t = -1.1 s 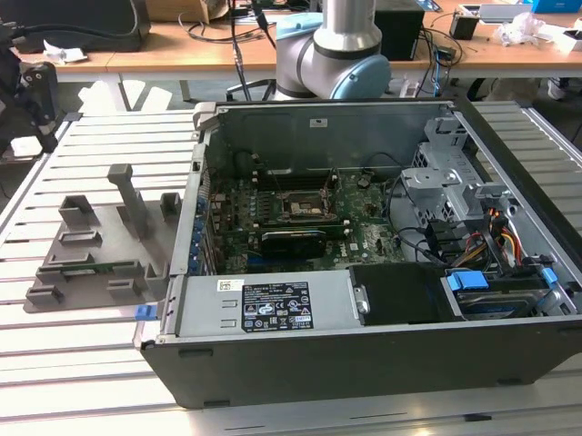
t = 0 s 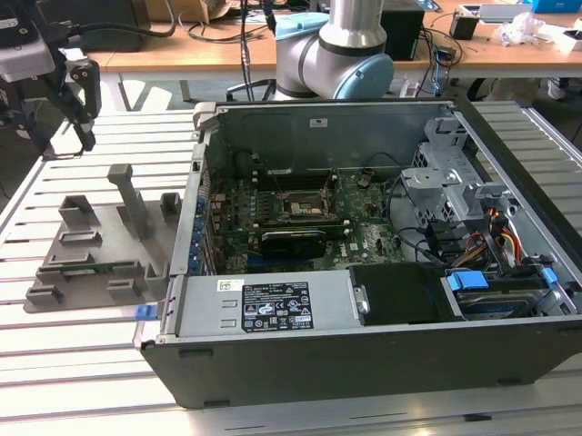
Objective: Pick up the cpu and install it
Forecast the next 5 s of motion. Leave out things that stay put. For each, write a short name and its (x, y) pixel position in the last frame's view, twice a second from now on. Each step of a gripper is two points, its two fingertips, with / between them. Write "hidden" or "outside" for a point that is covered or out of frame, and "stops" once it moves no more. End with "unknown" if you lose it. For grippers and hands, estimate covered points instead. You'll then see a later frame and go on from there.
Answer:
silver square CPU: (65, 146) (80, 145) (94, 144) (108, 143) (122, 141) (137, 140) (153, 139) (171, 137) (191, 136) (211, 135) (226, 135)
gripper: (93, 146)/(56, 149) (106, 145)/(69, 148) (117, 145)/(80, 148) (134, 143)/(97, 146) (148, 142)/(111, 145) (164, 141)/(127, 144) (180, 140)/(144, 143) (193, 139)/(157, 142) (208, 138)/(173, 141) (234, 138)/(199, 141) (249, 139)/(214, 142)

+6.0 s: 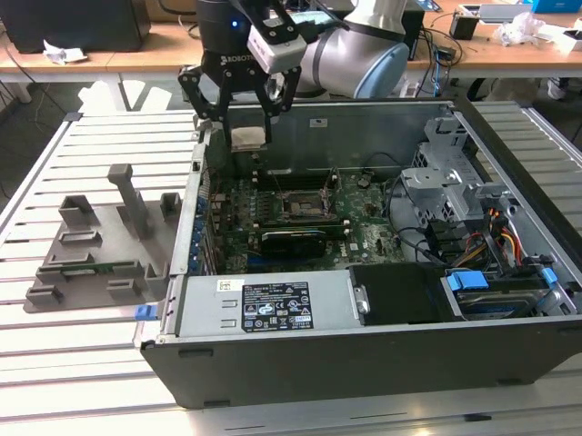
silver square CPU: (248, 138) (255, 142) (263, 146) (269, 151) (275, 155) (280, 158) (287, 160) (294, 162) (298, 166) (301, 168) (303, 169)
gripper: (272, 142)/(238, 145) (278, 147)/(245, 149) (286, 151)/(253, 153) (292, 156)/(259, 157) (296, 159)/(264, 160) (301, 163)/(270, 164) (308, 164)/(278, 165) (314, 166)/(284, 167) (318, 169)/(289, 170) (320, 174)/(292, 175) (322, 176)/(295, 177)

